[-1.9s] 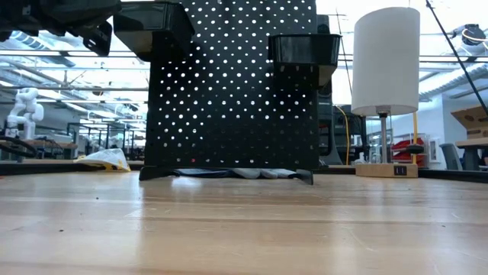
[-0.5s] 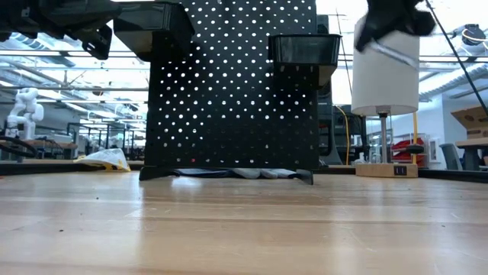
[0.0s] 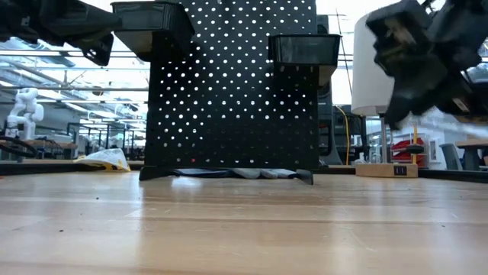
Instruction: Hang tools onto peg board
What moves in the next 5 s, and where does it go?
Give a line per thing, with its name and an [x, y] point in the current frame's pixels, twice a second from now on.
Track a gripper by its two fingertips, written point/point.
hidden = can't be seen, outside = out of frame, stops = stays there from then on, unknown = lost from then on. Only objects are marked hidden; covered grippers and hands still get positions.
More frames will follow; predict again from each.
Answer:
small silver wrench: [435, 130] [447, 170] [445, 193] [441, 199] stops
robot's left gripper: [120, 19]/[119, 18] [128, 32]/[127, 31] [131, 21]/[130, 20] stops
robot's right gripper: [393, 122]/[393, 122] [406, 182]/[407, 183] [400, 184]/[410, 189] [405, 175]/[420, 185] [407, 172]/[421, 180] [406, 200]/[422, 207] [412, 205]/[428, 210] [418, 207]/[431, 210] [391, 171]/[402, 176] [378, 146]/[389, 154] [353, 63]/[353, 63]

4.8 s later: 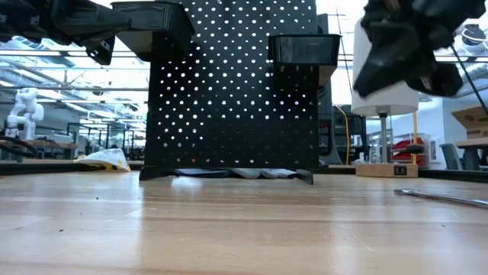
robot's left gripper: [130, 20]/[129, 19] [130, 20]/[129, 19] outside outside outside outside outside outside outside outside outside
robot's right gripper: [360, 92]/[363, 96] outside outside outside outside stops

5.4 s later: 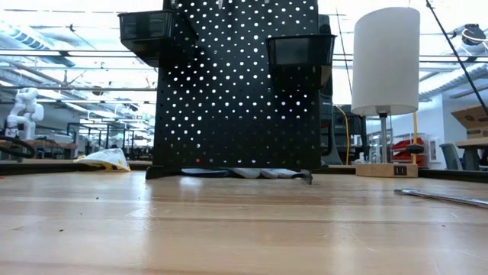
large silver wrench: hidden hidden hidden hidden hidden hidden hidden [131, 8] [108, 72] [78, 153] [55, 218]
robot's left gripper: outside outside outside outside outside outside outside outside [146, 36]/[146, 36] [115, 137]/[115, 137] [112, 118]/[111, 116]

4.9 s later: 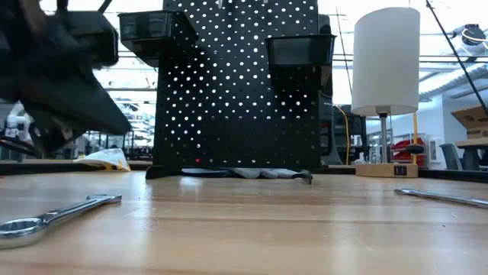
large silver wrench: [55, 218] [55, 218] [70, 214] [83, 211] stops
robot's left gripper: [128, 134]/[128, 133] [86, 137]/[84, 135] [79, 214]/[78, 214] [112, 207]/[112, 207] [118, 85]/[118, 84] outside outside outside outside stops

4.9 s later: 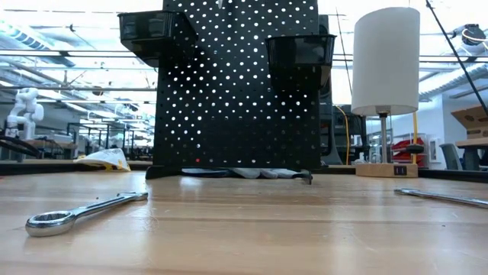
red-handled screwdriver: hidden hidden hidden hidden hidden hidden hidden hidden hidden [360, 79] [362, 111]
robot's right gripper: outside outside outside outside outside outside outside outside outside [320, 1]/[320, 18] [340, 154]/[338, 154]

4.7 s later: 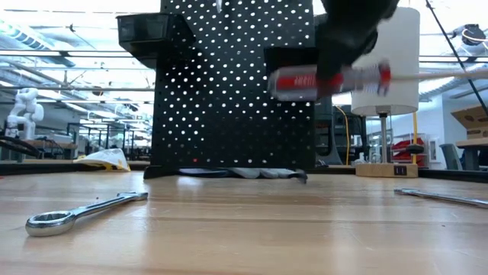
red-handled screwdriver: [360, 79] [364, 132] [366, 169] [367, 181] [368, 188] stops
robot's right gripper: [322, 80]/[323, 88] [339, 171]/[336, 169] [337, 173]/[332, 170] [328, 139]/[317, 145] [303, 17]/[294, 40] outside outside outside outside outside outside

